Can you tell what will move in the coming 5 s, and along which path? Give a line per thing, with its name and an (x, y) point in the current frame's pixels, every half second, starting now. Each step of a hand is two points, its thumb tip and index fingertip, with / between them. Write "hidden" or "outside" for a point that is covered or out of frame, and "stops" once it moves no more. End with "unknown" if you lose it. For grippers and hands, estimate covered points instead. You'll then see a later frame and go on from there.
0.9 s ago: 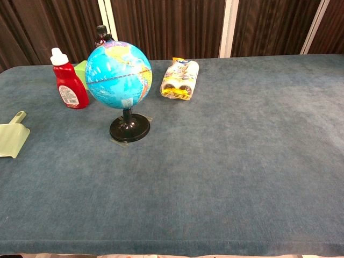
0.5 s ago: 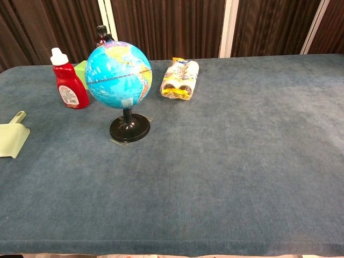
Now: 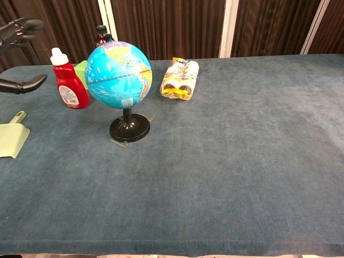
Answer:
left robot hand: (46, 76)/(43, 24) (87, 70)/(84, 23) (103, 69)/(100, 25) (100, 73)/(95, 31) (90, 78)/(86, 36) (77, 66)/(74, 23) (87, 55)/(83, 9) (113, 52)/(107, 6) (108, 49)/(103, 9) (98, 51)/(94, 14) (90, 57)/(85, 19)

